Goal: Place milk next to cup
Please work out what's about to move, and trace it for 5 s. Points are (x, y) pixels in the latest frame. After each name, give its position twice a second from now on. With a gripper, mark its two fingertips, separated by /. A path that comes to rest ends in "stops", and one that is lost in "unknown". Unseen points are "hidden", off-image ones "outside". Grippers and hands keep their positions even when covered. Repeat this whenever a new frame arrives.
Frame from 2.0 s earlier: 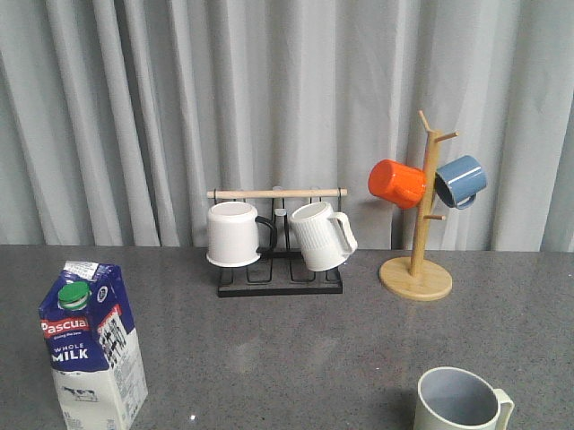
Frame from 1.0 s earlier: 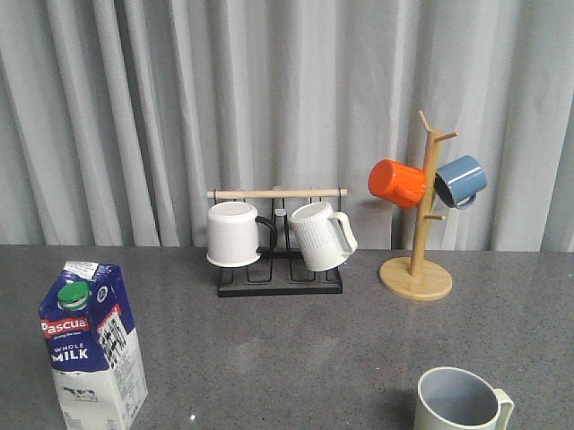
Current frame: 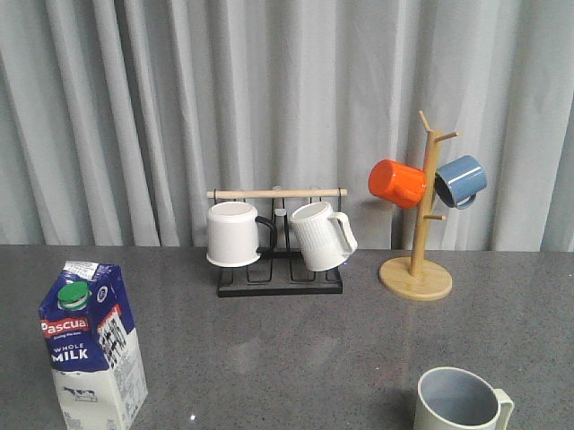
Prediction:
white HOME mug: (461, 408) (461, 408) (461, 408) (461, 408) (461, 408) (450, 403) (424, 394) (355, 369) (338, 377) (328, 383) (317, 389)
robot's right gripper: outside outside outside outside/(572, 428) outside (479, 418)/(508, 412) (464, 397)/(467, 396) (391, 355)/(393, 354) (369, 376)/(372, 375) (359, 381)/(367, 379) (347, 386)/(365, 382)

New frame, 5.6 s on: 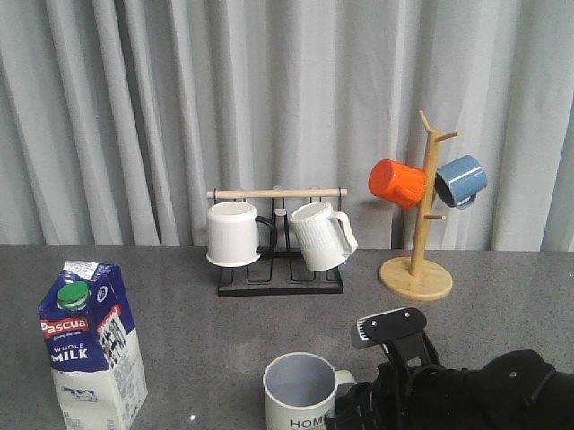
blue and white milk carton: (94, 348) (94, 348) (94, 348) (94, 348) (94, 348) (94, 348) (94, 348) (92, 347) (101, 344) (168, 268) (205, 270)
robot's left gripper: outside outside outside outside outside (33, 274)/(81, 276) (49, 299)/(94, 300) (63, 322)/(103, 322) (75, 320)/(101, 320) (137, 243)/(159, 240) (174, 250)/(198, 251)
robot's right gripper: (336, 409)/(354, 402) (369, 414)/(381, 407) outside outside outside stops

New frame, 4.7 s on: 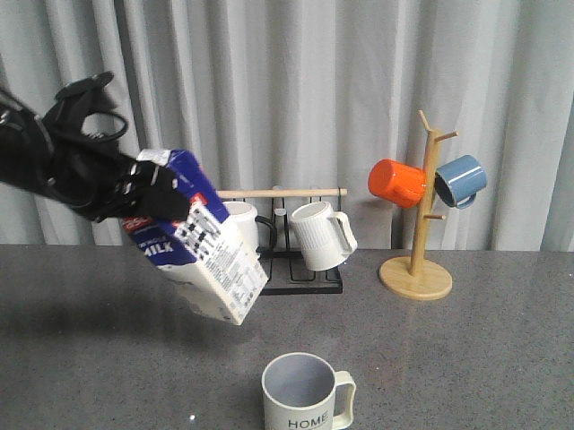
blue and white milk carton: (195, 237) (210, 287) (223, 328) (226, 336) (228, 338) (231, 342) stops
robot's left gripper: (162, 213)/(184, 212) (197, 269)/(220, 272) (207, 294)/(231, 298) (214, 304)/(237, 309) (214, 305)/(237, 309) (209, 305)/(246, 310) (197, 272)/(237, 277) (130, 161)/(148, 163) outside outside outside

